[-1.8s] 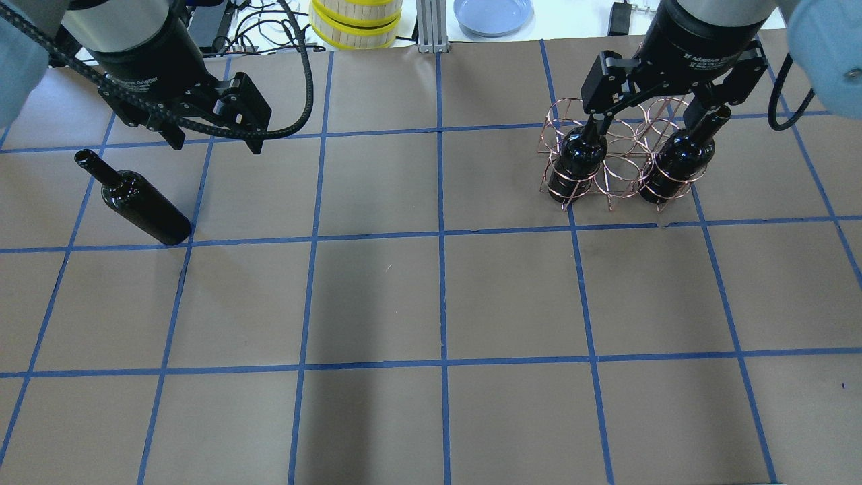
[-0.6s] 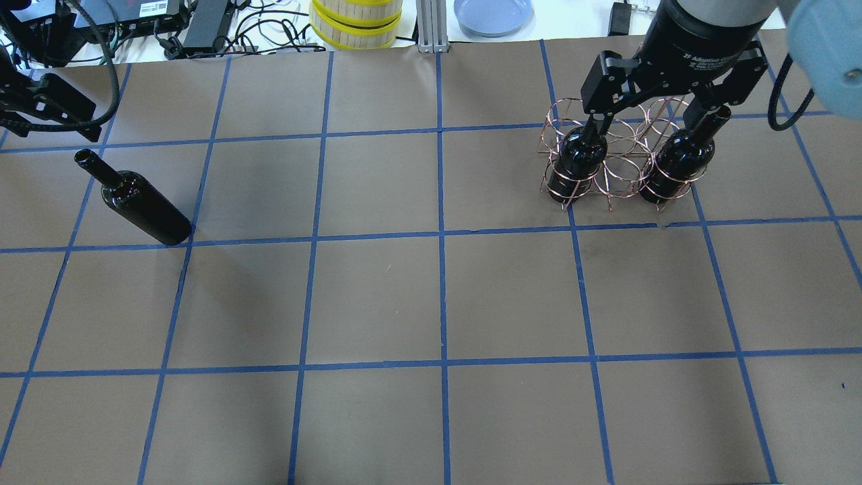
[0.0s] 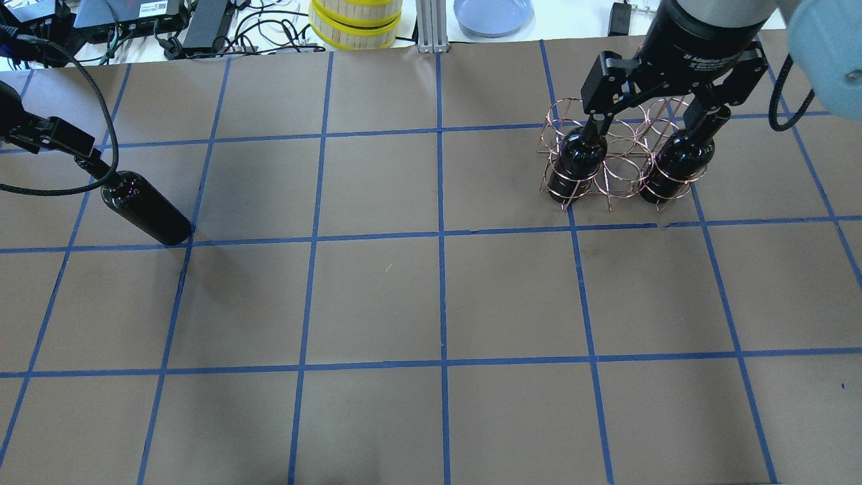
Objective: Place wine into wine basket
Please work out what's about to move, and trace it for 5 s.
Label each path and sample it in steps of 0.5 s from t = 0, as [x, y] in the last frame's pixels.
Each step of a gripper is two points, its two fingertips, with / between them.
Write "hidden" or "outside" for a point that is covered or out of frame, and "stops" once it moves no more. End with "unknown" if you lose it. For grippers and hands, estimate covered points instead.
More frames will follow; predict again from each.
dark wine bottle: [139, 202] [139, 202] [139, 202] [139, 202] [139, 202] [139, 202] [136, 203] [141, 202] [211, 198] [315, 239] [383, 285]
robot's left gripper: [37, 147]/[92, 156] [62, 147]/[113, 156] [71, 152]/[119, 161] [79, 159]/[121, 165] [87, 166]/[122, 170] [91, 168]/[119, 171] [88, 175]/[105, 176] [89, 172]/[107, 173] [162, 161]/[182, 161] [287, 198]/[309, 199] [370, 261]/[393, 264]

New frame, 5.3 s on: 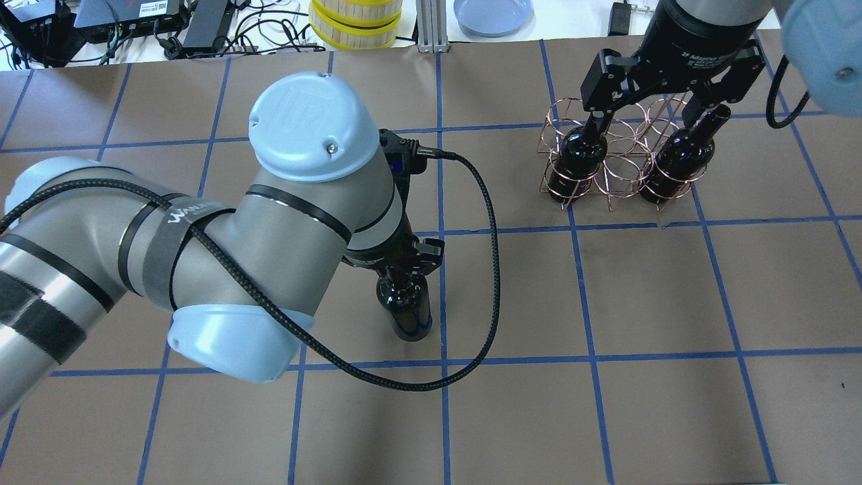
dark wine bottle: [404, 300] [412, 305] [419, 310] [423, 314] stops
robot's left gripper: [386, 270]/[409, 272] [404, 276]/[427, 278] [408, 280]/[430, 281] [406, 287]/[428, 288] [405, 289]/[428, 291] [390, 286]/[440, 286] [354, 243]/[414, 239] [221, 170]/[289, 168] [161, 151]/[235, 150] [132, 149]/[204, 156] [125, 151]/[198, 158]
robot's right gripper: [603, 124]/[683, 121] [603, 124]/[683, 120] [602, 123]/[682, 119] [602, 123]/[682, 119] [599, 122]/[679, 120] [593, 122]/[673, 120] [589, 121]/[669, 121] [504, 151]/[581, 163] [405, 226]/[474, 240] [395, 270]/[457, 278] [388, 283]/[451, 290]

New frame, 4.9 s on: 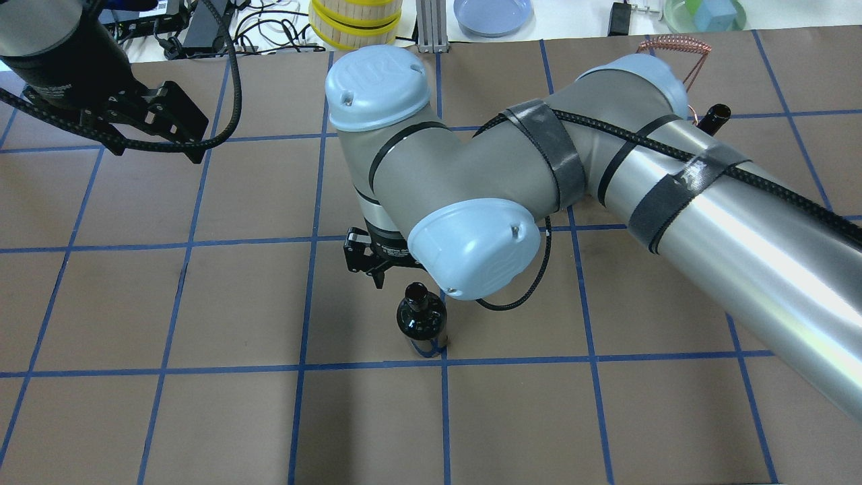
dark wine bottle: [423, 319] [423, 319] [423, 313] [430, 289] [515, 236] [628, 179] [662, 147] [659, 126] [656, 110] [652, 117] [642, 132]
robot's right gripper: [388, 281]/[451, 288] [392, 291]/[452, 298] [409, 296]/[436, 299] [415, 269]/[439, 271] [499, 202]/[526, 204] [659, 133]/[688, 132] [702, 70]/[730, 69] [684, 55]/[709, 55] [679, 62]/[704, 62] [674, 68]/[698, 68] [663, 83]/[686, 83]

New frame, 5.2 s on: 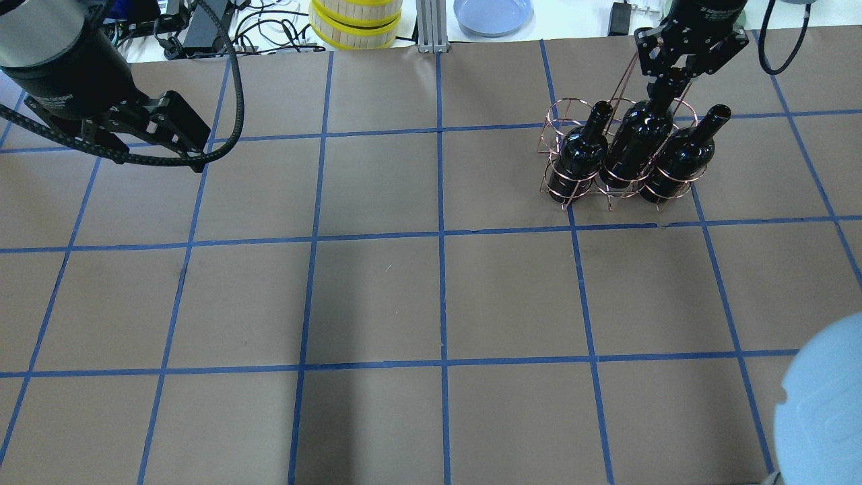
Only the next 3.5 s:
robot's right gripper: [657, 90]/[679, 90] [647, 104]/[668, 103] [643, 90]/[687, 87] [669, 76]/[744, 70] [657, 128]/[739, 125] [620, 131]/[700, 126] [611, 137]/[691, 129] [602, 157]/[680, 152]

